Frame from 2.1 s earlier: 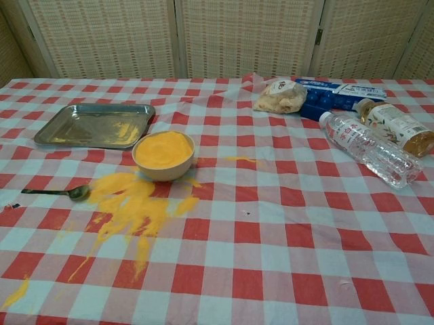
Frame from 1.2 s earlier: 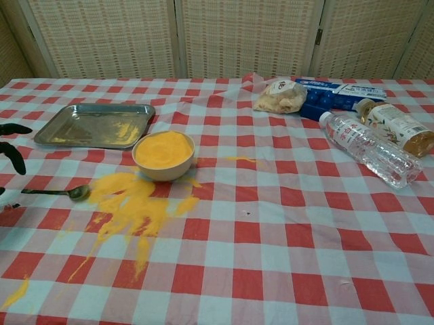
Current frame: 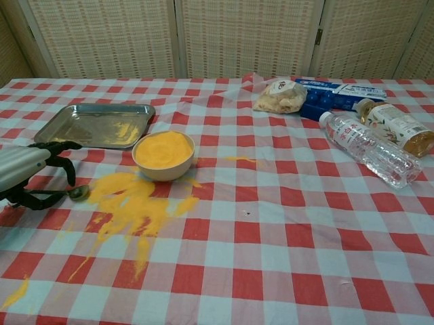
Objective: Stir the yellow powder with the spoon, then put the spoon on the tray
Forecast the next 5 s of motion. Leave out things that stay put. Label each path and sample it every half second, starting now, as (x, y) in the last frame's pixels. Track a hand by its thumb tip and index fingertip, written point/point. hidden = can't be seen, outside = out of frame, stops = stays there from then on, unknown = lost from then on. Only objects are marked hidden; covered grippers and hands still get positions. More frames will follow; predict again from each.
dark metal spoon: (59, 192) (59, 193) (56, 193) (53, 184) (79, 160) (124, 134) (148, 142) (152, 152) (150, 151) (149, 153) (149, 160)
five-fingered robot hand: (64, 193)/(73, 185) (60, 194)/(65, 189) (58, 194)/(62, 189) (56, 186)/(59, 182) (80, 162)/(83, 158) (122, 137)/(126, 132) (144, 140)/(150, 133) (143, 142)/(154, 135) (125, 133)/(142, 134) (111, 140)/(127, 144) (109, 150)/(125, 157)

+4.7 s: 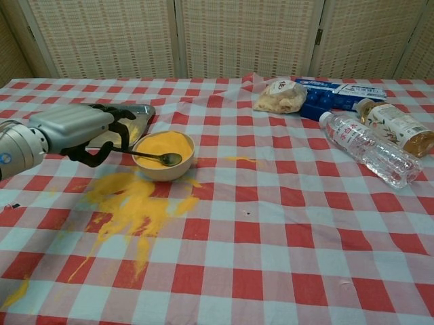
dark metal spoon: (149, 156) (149, 162) (157, 166) (163, 167) stops
five-fingered robot hand: (110, 144)/(125, 149) (109, 154)/(125, 162) (120, 167)/(134, 176) (136, 174)/(151, 176) (137, 176)/(156, 164) (135, 182)/(151, 162) (144, 188)/(156, 170) (152, 188)/(161, 174) (154, 187)/(162, 176) stops

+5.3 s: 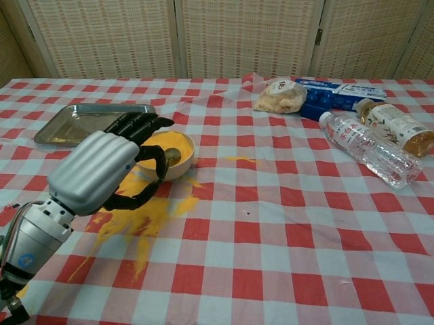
dark metal spoon: (165, 167) (164, 167) (162, 168) (158, 168) (156, 155) (160, 143) (170, 151) (162, 146) (161, 139) (160, 131) (158, 142)
five-fingered robot hand: (156, 185)/(161, 178) (159, 184)/(161, 178) (160, 184)/(163, 178) (160, 182)/(161, 177) (156, 160)/(157, 155) (155, 136)/(155, 132) (162, 135)/(161, 131) (151, 129)/(151, 124) (148, 118)/(148, 115) (146, 111)/(146, 107) (144, 120)/(143, 117)

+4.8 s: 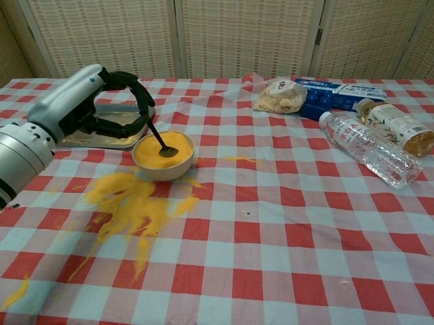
dark metal spoon: (160, 139) (156, 146) (152, 137) (155, 127) (153, 126) (157, 133) (156, 135) (153, 124) (156, 132) (160, 141) (165, 135)
five-fingered robot hand: (146, 117)/(145, 114) (140, 125)/(139, 122) (136, 112)/(134, 108) (139, 106)/(138, 102) (138, 106)/(136, 102) (142, 117)/(141, 113) (141, 112)/(139, 108) (138, 104)/(136, 100) (141, 113)/(139, 109) (142, 116)/(140, 112) (146, 110)/(144, 106)

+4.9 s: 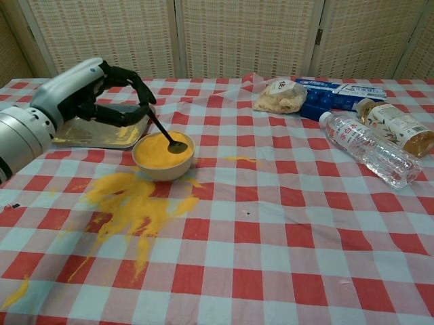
dark metal spoon: (166, 134) (163, 140) (159, 141) (157, 132) (157, 126) (156, 128) (134, 111) (109, 103) (109, 109) (115, 118) (116, 125)
five-fingered robot hand: (146, 108)/(144, 104) (142, 117)/(140, 113) (137, 117)/(136, 113) (134, 107)/(132, 103) (134, 103)/(132, 99) (131, 104)/(129, 100) (109, 87)/(107, 83) (88, 82)/(86, 78) (89, 91)/(87, 87) (90, 94)/(90, 79) (55, 120)/(64, 81)

